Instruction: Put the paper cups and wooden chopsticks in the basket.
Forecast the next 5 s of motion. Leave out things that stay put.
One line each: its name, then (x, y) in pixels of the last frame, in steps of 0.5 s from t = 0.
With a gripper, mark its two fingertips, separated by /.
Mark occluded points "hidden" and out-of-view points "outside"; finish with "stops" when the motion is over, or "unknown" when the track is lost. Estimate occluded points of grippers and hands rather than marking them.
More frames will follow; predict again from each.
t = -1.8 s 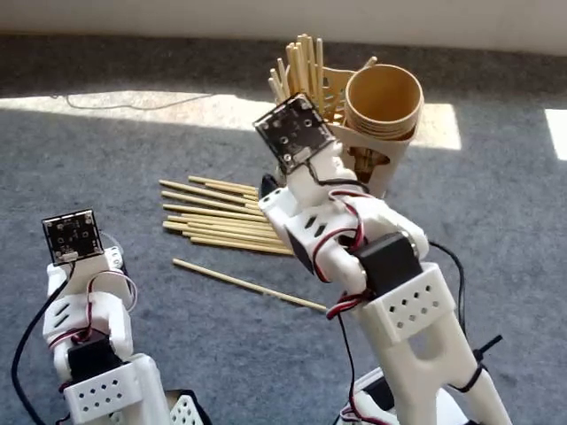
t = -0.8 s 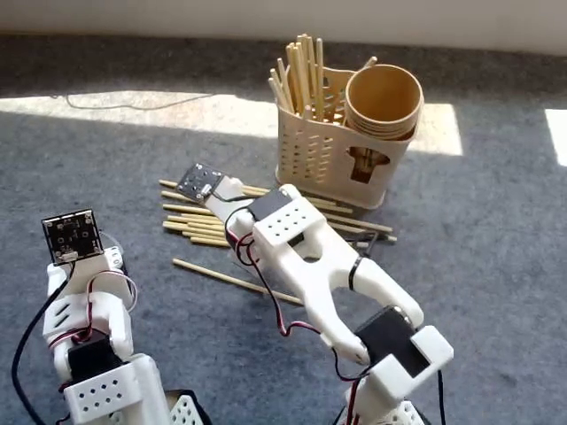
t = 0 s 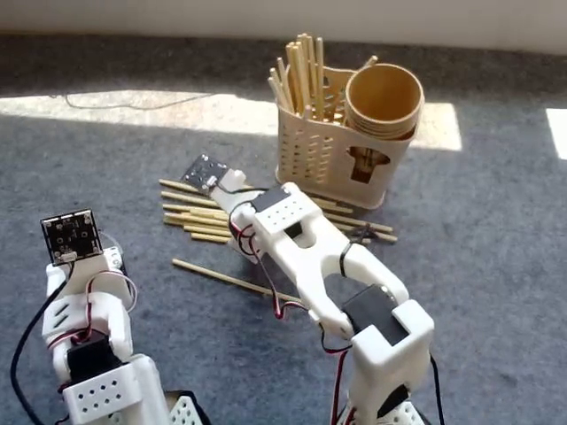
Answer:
wooden chopstick: (270, 245) (268, 260) (274, 266) (280, 272) (269, 235) (269, 165) (302, 85) (332, 51) (346, 67) (334, 103) (334, 103)
right gripper: (248, 248)/(256, 236) (246, 263)/(251, 255) (250, 264)/(255, 256) (254, 265)/(260, 257) (258, 231)/(264, 225) (263, 157)/(272, 155) (302, 62)/(314, 63) (341, 14)/(353, 18) (345, 28)/(362, 28) (344, 49)/(356, 50) (348, 111)/(356, 110)

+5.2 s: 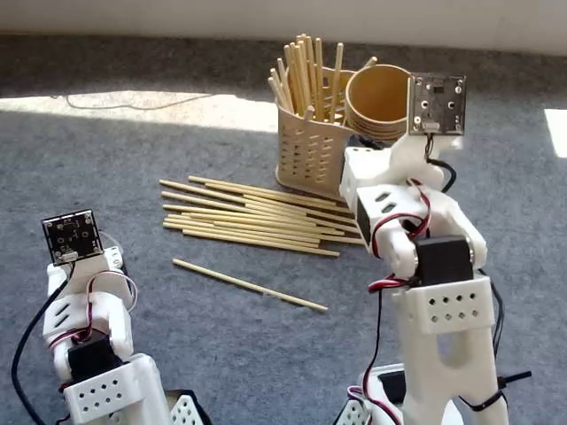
wooden chopstick: (250, 285) (250, 285) (250, 285) (250, 285) (250, 285) (250, 285) (250, 285) (250, 285) (250, 285) (244, 284) (239, 284)
left gripper: (108, 263)/(115, 262) (104, 253)/(111, 252) (115, 204)/(122, 204) (169, 225)/(176, 233) (208, 258)/(216, 281) (231, 270)/(234, 299) (247, 275)/(246, 305) (252, 276)/(251, 302) (248, 271)/(250, 294) (250, 274)/(251, 290) (252, 277)/(253, 286)
right gripper: (349, 136)/(356, 135) (380, 181)/(386, 179) (386, 193)/(392, 192) (388, 199)/(394, 198) stops

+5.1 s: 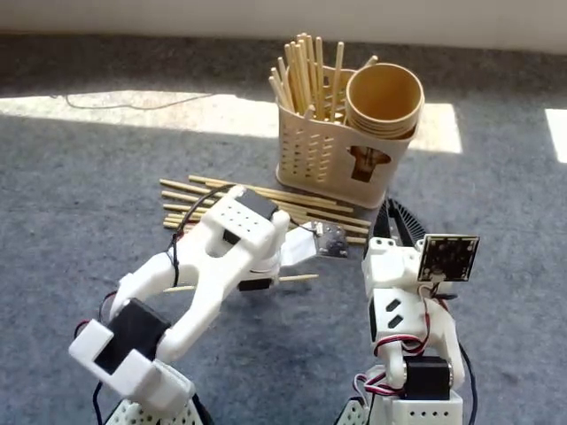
wooden chopstick: (237, 283) (224, 264) hidden hidden hidden (287, 60) (306, 59) (313, 75) (306, 101) stops
left gripper: (252, 278)/(253, 285) (240, 250)/(242, 258) (235, 221)/(240, 228) (248, 150)/(256, 154) (261, 78)/(272, 80) (277, 21)/(290, 21) (300, 21)/(312, 22) (313, 41)/(330, 44) (297, 96)/(321, 107) (276, 147)/(294, 163) (270, 178)/(283, 195)

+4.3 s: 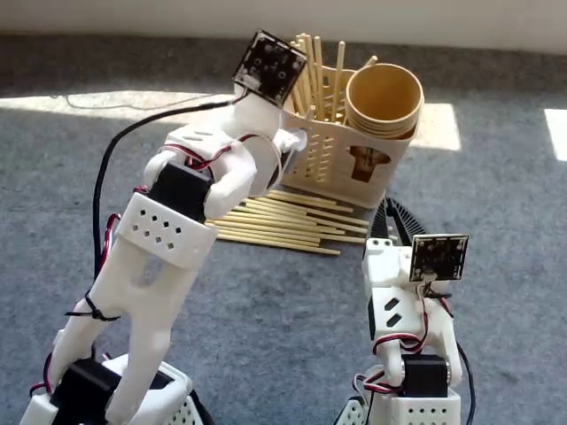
wooden chopstick: (241, 235) (241, 235) (241, 235) (241, 235) (242, 231) (239, 239) (239, 242) (240, 243) (239, 241) (236, 234) (237, 212)
left gripper: (278, 135)/(299, 150) (272, 165)/(288, 182) (266, 196)/(277, 215) (260, 227)/(266, 248) (261, 223)/(267, 241) (260, 230)/(264, 245) (255, 232)/(258, 244) (251, 231)/(255, 246) (251, 231)/(258, 249) (252, 226)/(256, 234) (248, 204)/(253, 210)
right gripper: (384, 197)/(391, 197) (392, 196)/(398, 196) (400, 194)/(406, 194) (408, 192)/(414, 192) stops

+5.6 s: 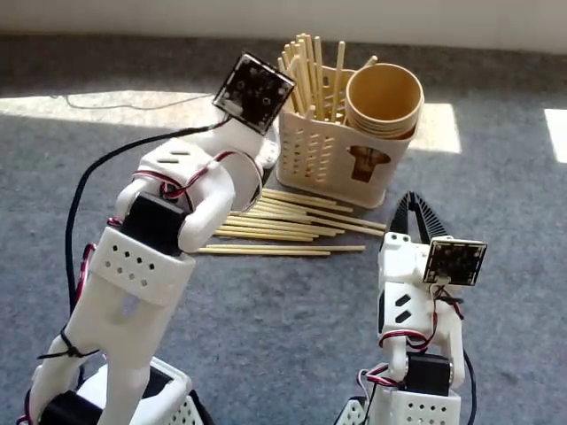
wooden chopstick: (256, 137) (283, 58) (307, 55) (301, 90) (299, 107) stops
left gripper: (256, 129)/(264, 135) (268, 12)/(283, 12) (308, 9)/(322, 10) (307, 48)/(329, 55) (277, 97)/(294, 104) (210, 139)/(217, 141) (170, 174)/(176, 175) (126, 195)/(132, 195) (107, 221)/(114, 221) (99, 232)/(106, 232) (99, 232)/(106, 232)
right gripper: (408, 192)/(414, 192) (408, 192)/(414, 192) (408, 192)/(414, 192) (408, 192)/(414, 192) (408, 192)/(414, 192) (408, 192)/(414, 192) (403, 194)/(409, 193) (372, 203)/(378, 202) (315, 221)/(321, 218) (256, 245)/(262, 240) (233, 221)/(239, 216)

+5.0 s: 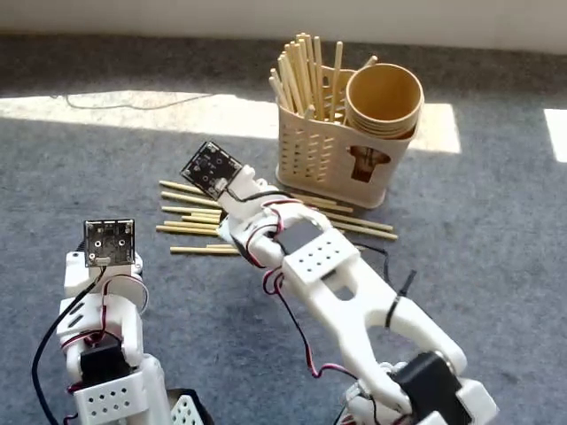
pile of wooden chopsticks: (271, 219) (271, 219) (271, 219) (271, 219) (272, 220) (277, 243) (282, 265) stops
left gripper: (99, 232)/(106, 232) (97, 233)/(105, 233) (99, 234)/(106, 234) (110, 237)/(117, 238) (124, 242)/(131, 243) stops
right gripper: (233, 221)/(239, 216) (233, 195)/(239, 190) (236, 185)/(242, 182) (242, 185)/(248, 182) (248, 188)/(254, 185) (253, 223)/(259, 220) (256, 256)/(262, 252) (253, 258)/(260, 253) (239, 285)/(248, 276) (232, 284)/(241, 273) (225, 283)/(234, 271)

